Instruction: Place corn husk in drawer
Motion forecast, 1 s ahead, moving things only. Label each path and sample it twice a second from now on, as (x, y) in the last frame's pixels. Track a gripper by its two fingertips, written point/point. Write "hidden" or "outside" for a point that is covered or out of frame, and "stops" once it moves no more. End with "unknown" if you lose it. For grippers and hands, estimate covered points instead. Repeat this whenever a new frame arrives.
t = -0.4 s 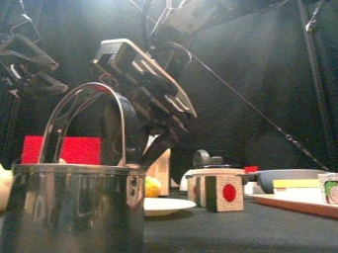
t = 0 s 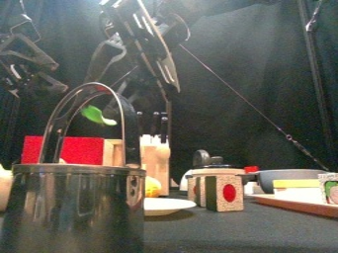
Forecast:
green corn husk: (97, 116) (88, 105) hidden
right gripper: (79, 108)/(87, 114) (74, 97)/(80, 102) (73, 101)/(90, 126)

